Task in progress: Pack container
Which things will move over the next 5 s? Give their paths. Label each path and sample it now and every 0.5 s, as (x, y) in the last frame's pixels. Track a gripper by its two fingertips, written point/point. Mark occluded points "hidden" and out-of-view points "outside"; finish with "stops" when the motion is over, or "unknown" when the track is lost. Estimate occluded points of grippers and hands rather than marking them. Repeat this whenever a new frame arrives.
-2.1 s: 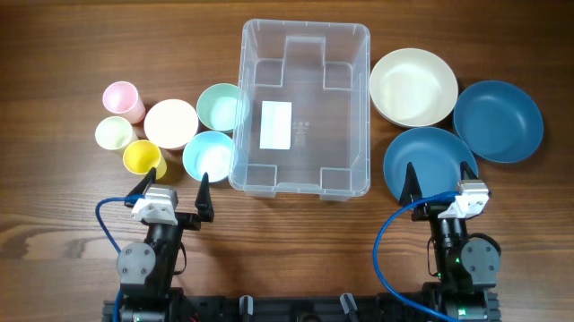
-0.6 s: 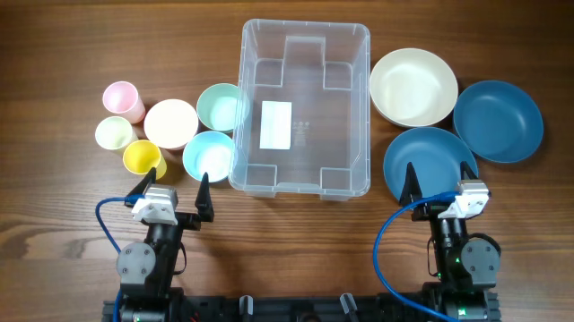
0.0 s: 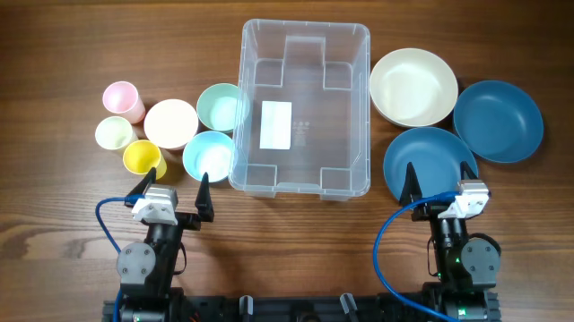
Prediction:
robot's right gripper: (411, 164)/(461, 163) (411, 164)/(461, 163) (411, 164)/(461, 163) (411, 164)/(461, 162) (408, 165)/(459, 161) (441, 135)/(499, 140) (430, 143)/(482, 152) (485, 173)/(519, 212) (462, 176)/(494, 207) (455, 184)/(477, 201) (459, 187)/(472, 198)

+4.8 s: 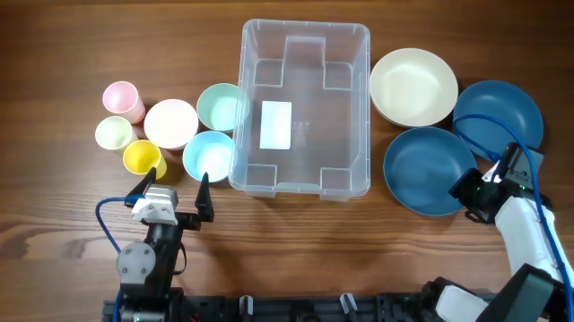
dark blue bowl: (430, 170) (430, 170) (428, 168) (437, 150) (434, 117) (374, 65) (310, 63) (302, 88) (297, 106) stops
robot's right gripper: (457, 186)/(474, 199) (460, 192)/(468, 199) (460, 195)/(460, 196) (471, 178)/(471, 178) (488, 141)/(488, 141) (404, 61)/(405, 61) (355, 57)/(356, 56) (345, 66)/(345, 66) (330, 60)/(348, 57) (489, 57)/(514, 68) (558, 134)/(572, 156)

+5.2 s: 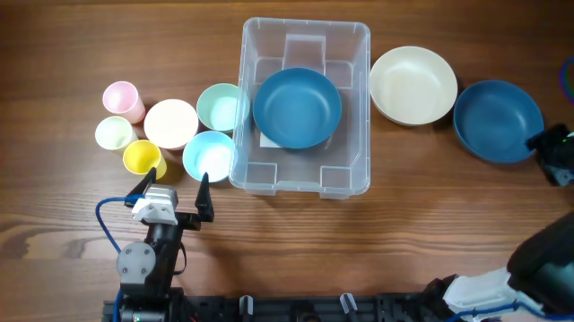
dark blue bowl: (498, 121) (498, 121) (499, 122) (504, 114) (472, 104) (386, 102) (300, 100) (299, 103) stops
cream bowl: (413, 86) (413, 86) (413, 86) (409, 84) (404, 82) stops
robot's right gripper: (532, 145)/(547, 166) (513, 155)/(526, 174) (511, 159)/(519, 172) (513, 159)/(513, 159) (547, 101)/(547, 102) (383, 62)/(384, 62) (336, 81)/(355, 79) (412, 54)/(434, 58) (471, 92)/(493, 106) (436, 99)/(455, 110) (428, 89)/(444, 97)

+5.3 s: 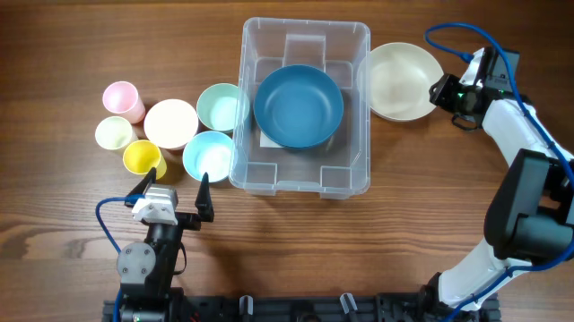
cream bowl: (401, 81) (402, 82) (409, 86) (423, 86) (407, 53) (368, 71) (329, 90) (298, 105) (298, 104) (299, 104) (302, 96)
robot's right gripper: (432, 90)/(449, 98) (431, 95)/(445, 102) (441, 102)/(441, 103) (485, 98)/(485, 98) (430, 63)/(431, 63) (358, 82)/(358, 82) (329, 85)/(353, 82) (329, 98)/(345, 93) (294, 131)/(294, 131) (289, 150)/(289, 150) (289, 149)/(289, 149)

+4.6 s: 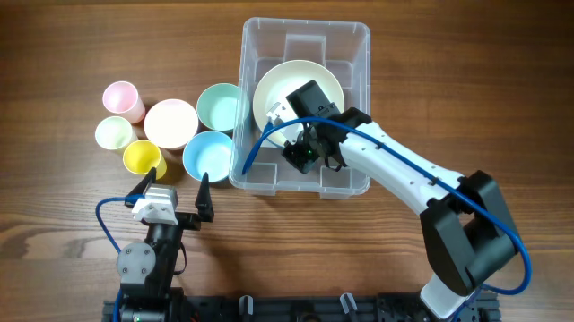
dark blue bowl: (299, 106) (301, 97) (305, 86) stops
cream bowl: (299, 104) (302, 94) (306, 82) stops
robot's right gripper: (289, 151)/(289, 150) (290, 144)/(291, 144) (294, 129)/(294, 129) (298, 70)/(298, 70) (323, 49)/(324, 49) (345, 47)/(345, 47) (337, 58)/(337, 58) (320, 42)/(320, 42) (264, 70)/(265, 70) (260, 85)/(260, 85) (261, 92)/(261, 91)

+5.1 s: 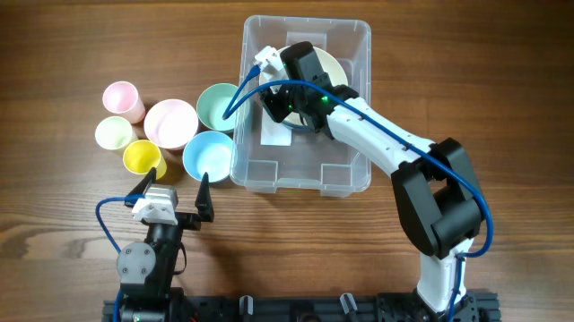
robot's left gripper: (156, 169)/(204, 174) (156, 169)/(204, 174) (156, 169)/(204, 174) (156, 169)/(204, 174) (156, 169)/(204, 174) (156, 169)/(204, 174) (156, 169)/(204, 174) (156, 169)/(204, 174) (155, 168)/(204, 173) (153, 160)/(203, 167) (107, 172)/(169, 179)
robot's right gripper: (261, 92)/(261, 91) (261, 93)/(261, 93) (263, 96)/(263, 96) (264, 98)/(264, 98) (261, 101)/(261, 100) (261, 101)/(262, 100) (295, 61)/(334, 43) (441, 51)/(490, 57) (449, 51)/(498, 59) stops

